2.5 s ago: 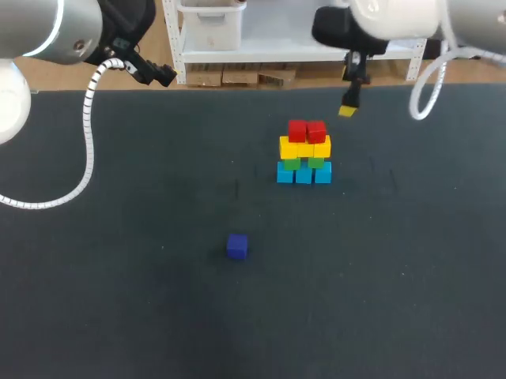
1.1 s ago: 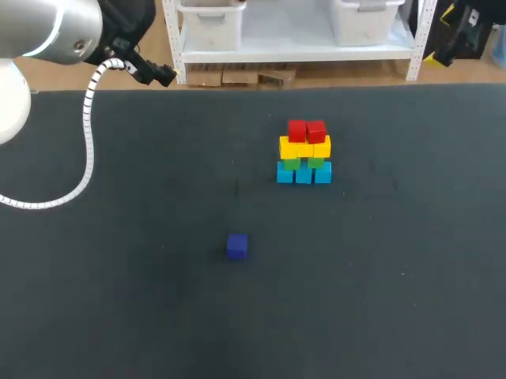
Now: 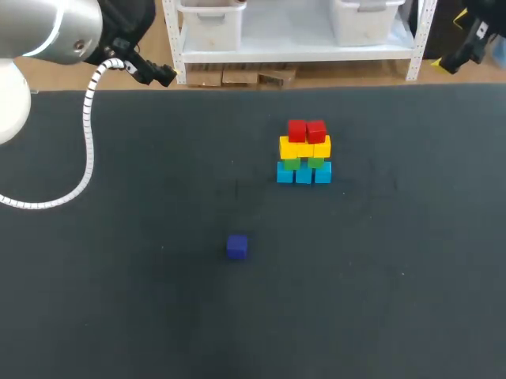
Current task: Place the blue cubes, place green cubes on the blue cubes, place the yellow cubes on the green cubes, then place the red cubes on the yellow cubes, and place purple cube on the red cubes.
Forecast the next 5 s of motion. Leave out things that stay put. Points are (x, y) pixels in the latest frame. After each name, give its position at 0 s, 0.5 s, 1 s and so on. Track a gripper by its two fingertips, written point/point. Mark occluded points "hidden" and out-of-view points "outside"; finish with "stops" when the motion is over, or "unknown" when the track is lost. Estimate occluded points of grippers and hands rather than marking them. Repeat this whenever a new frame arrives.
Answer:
purple cube: (237, 246) (237, 246) (237, 246) (237, 246) (237, 246) (237, 246) (237, 246) (236, 239) (234, 220) (232, 201) (244, 160)
robot's left gripper: (137, 39)/(171, 74) (137, 39)/(171, 74) (166, 69)/(193, 109) (207, 124)/(231, 164) (224, 168)/(236, 212) (229, 198)/(229, 240) (241, 219)/(239, 260) (241, 225)/(238, 267) (240, 238)/(239, 253) (231, 198)/(233, 212) (233, 141)/(235, 155)

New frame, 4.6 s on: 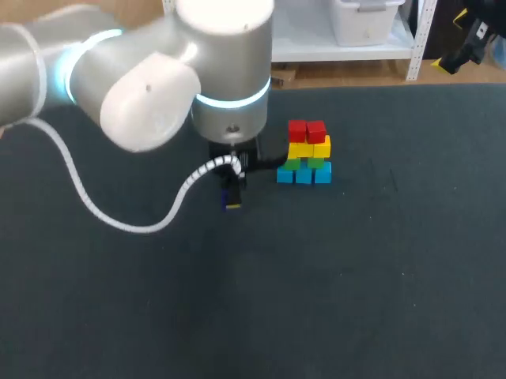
purple cube: (232, 199) (246, 155) (266, 118) (286, 105) (308, 111) (311, 117) stops
robot's left gripper: (231, 190)/(232, 204) (236, 136)/(238, 150) (255, 100)/(257, 114) (294, 93)/(295, 106) (309, 100)/(310, 113) (312, 109)/(313, 120) (311, 111)/(311, 122) (309, 112)/(310, 123) (310, 112)/(311, 123) (310, 105)/(312, 130) (306, 74)/(313, 107)

